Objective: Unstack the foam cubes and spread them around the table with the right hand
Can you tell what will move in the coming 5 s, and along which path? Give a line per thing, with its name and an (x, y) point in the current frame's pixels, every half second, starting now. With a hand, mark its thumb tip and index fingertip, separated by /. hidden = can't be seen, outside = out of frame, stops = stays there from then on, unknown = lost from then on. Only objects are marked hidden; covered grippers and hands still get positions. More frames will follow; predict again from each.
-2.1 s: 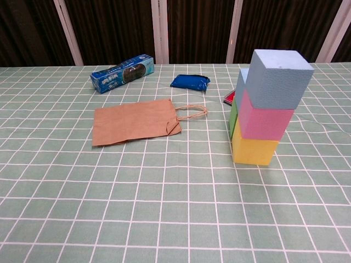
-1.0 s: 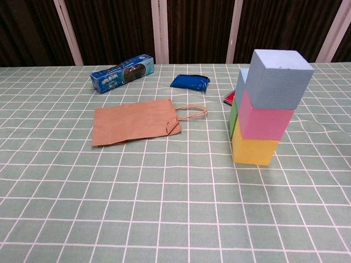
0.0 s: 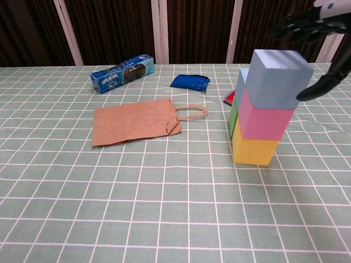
light blue foam cube: (278, 80) (278, 80) (280, 80) (295, 71) (317, 33) hidden hidden (340, 117) stops
light blue foam cube: (258, 91) (258, 91) (258, 91) (258, 91) (258, 91) (258, 91) (258, 91) (258, 91) (258, 91) (256, 91) (243, 89)
five-fingered robot hand: (298, 98)/(268, 36) (265, 98)/(242, 37) (261, 94)/(242, 37) (268, 76)/(254, 27) (288, 38)/(277, 0) outside outside (350, 127)/(342, 73) (350, 118)/(322, 62) (312, 133)/(282, 79) (279, 128)/(256, 73)

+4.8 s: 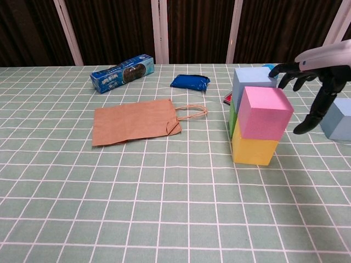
pink foam cube: (265, 113) (265, 113) (268, 114) (279, 113) (269, 117) (271, 119) (280, 117) (285, 119) (287, 116) (335, 75) hidden
light blue foam cube: (253, 90) (228, 88) (223, 88) (233, 84) (229, 86) (231, 88) (240, 86) (244, 87) (245, 85) (260, 91) (260, 91)
green foam cube: (248, 117) (239, 115) (238, 114) (241, 113) (239, 113) (240, 114) (244, 115) (246, 115) (246, 115) (251, 117) (251, 117)
five-fingered robot hand: (295, 131)/(270, 76) (256, 123)/(236, 68) (245, 126)/(229, 67) (260, 121)/(242, 62) (259, 124)/(239, 66) (267, 127)/(242, 70) (276, 126)/(252, 69) (279, 129)/(257, 71) (281, 125)/(259, 68) (334, 84)/(317, 28) outside

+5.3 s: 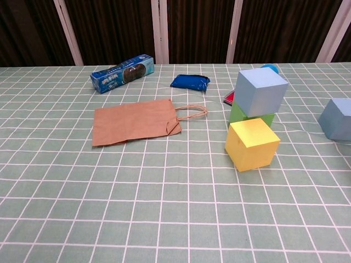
light blue foam cube: (260, 91) (260, 91) (260, 91) (260, 91) (260, 91) (260, 91) (260, 91) (261, 91) (256, 91) (250, 76) (237, 61)
five-fingered robot hand: outside outside outside (318, 91)/(287, 23) (272, 102)/(240, 42) (256, 110)/(225, 57) (264, 103)/(231, 56) (261, 102)/(229, 56) (253, 100)/(224, 58) (246, 85)/(221, 40) (229, 70)/(220, 21)

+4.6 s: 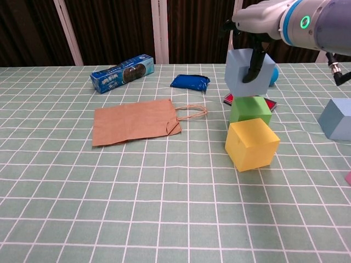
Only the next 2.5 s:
light blue foam cube: (249, 73) (234, 58) (188, 91) (179, 101) (171, 110) (168, 112)
five-fingered robot hand: (244, 81)/(220, 35) (225, 67)/(220, 18) (178, 98)/(185, 54) (205, 73)/(213, 25) (251, 60)/(256, 4) (347, 83)/(336, 15)

